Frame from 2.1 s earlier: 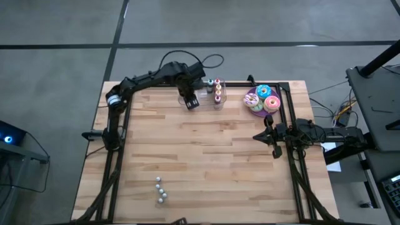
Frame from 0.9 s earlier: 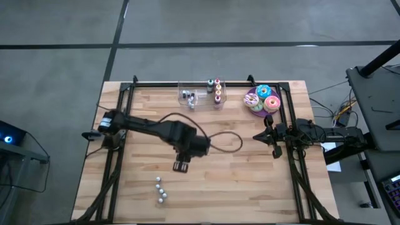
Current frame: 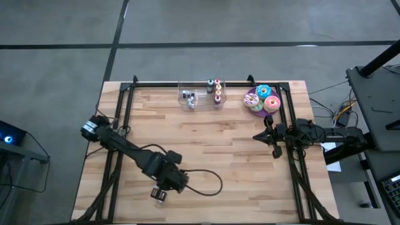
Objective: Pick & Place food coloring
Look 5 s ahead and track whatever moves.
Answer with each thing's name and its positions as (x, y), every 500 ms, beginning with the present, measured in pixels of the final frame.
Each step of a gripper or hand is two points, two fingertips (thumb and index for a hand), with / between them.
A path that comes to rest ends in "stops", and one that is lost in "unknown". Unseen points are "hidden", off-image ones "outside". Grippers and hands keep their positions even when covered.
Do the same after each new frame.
robot's left gripper: (174, 177)/(172, 182) (164, 175)/(162, 179) (161, 176)/(158, 181) (161, 179)/(159, 183) (161, 178)/(159, 183) (162, 178)/(160, 183) (161, 180)/(160, 182) (164, 175)/(163, 176) (175, 146)/(175, 148) (193, 113)/(193, 114) (201, 93)/(201, 95)

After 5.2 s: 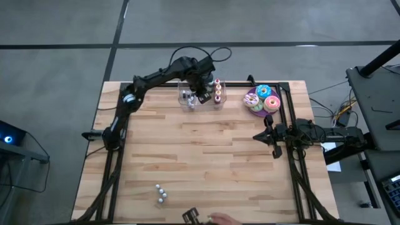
human hand: (218, 224)/(209, 218) (223, 223)/(212, 205) (217, 214)/(208, 197) (215, 210)/(206, 194) (215, 211)/(206, 195) (214, 212)/(206, 196) (215, 219)/(206, 208) outside outside outside outside
robot's left gripper: (201, 92)/(202, 93) (202, 92)/(203, 93) (200, 87)/(200, 88) (200, 89)/(200, 90) (199, 90)/(200, 92) (198, 89)/(200, 91) (198, 85)/(200, 88) (202, 94)/(204, 97) (204, 118)/(204, 122) (190, 139)/(190, 143) (171, 161)/(170, 164)

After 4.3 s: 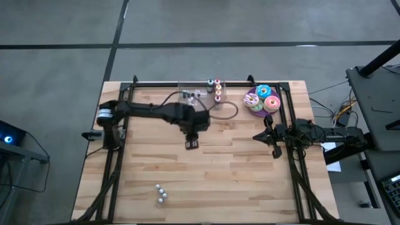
robot's left gripper: (196, 131)/(196, 135) (178, 152)/(177, 156) (163, 172)/(161, 176) (158, 184)/(156, 188) (158, 188)/(156, 191) (160, 186)/(158, 190) (161, 186)/(159, 190) (160, 185)/(158, 189) (160, 186)/(159, 188) (161, 185)/(161, 187) (167, 169)/(166, 170)

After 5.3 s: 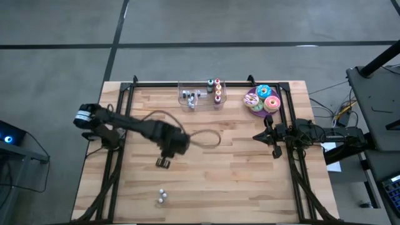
human hand: outside outside outside outside (200, 224)/(190, 219) (207, 224)/(197, 211) (211, 223)/(202, 207) (211, 222)/(205, 206) (212, 220)/(208, 205) stops
robot's left gripper: (175, 152)/(174, 154) (186, 120)/(186, 121) (192, 100)/(192, 102) (194, 92)/(195, 93) (192, 86)/(192, 88) (195, 85)/(195, 87) (197, 89)/(197, 91) (197, 94)/(197, 95) (197, 95)/(197, 96) stops

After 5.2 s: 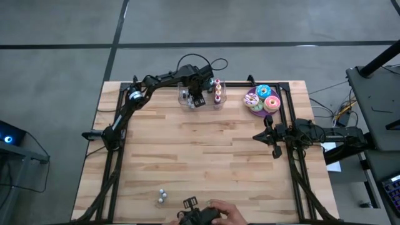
robot's left gripper: (197, 94)/(198, 97) (198, 85)/(199, 89) (200, 90)/(202, 94) (207, 102)/(208, 106) (210, 116)/(210, 120) (204, 127)/(204, 131) (194, 140)/(194, 145) (184, 155)/(183, 159) (172, 169)/(168, 177) (161, 181)/(156, 189) (163, 185)/(158, 194)

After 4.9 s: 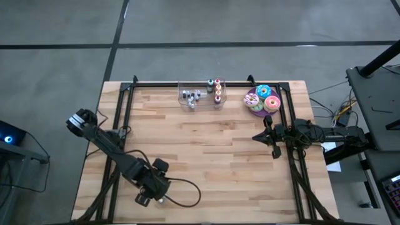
robot's left gripper: (162, 184)/(157, 193) (163, 186)/(160, 195) (164, 188)/(160, 197) (164, 188)/(161, 197) (164, 189)/(162, 196) (164, 190)/(162, 195) (164, 191)/(163, 193) (162, 188)/(161, 190) (167, 169)/(167, 171) (174, 145)/(174, 147) (176, 122)/(177, 124)

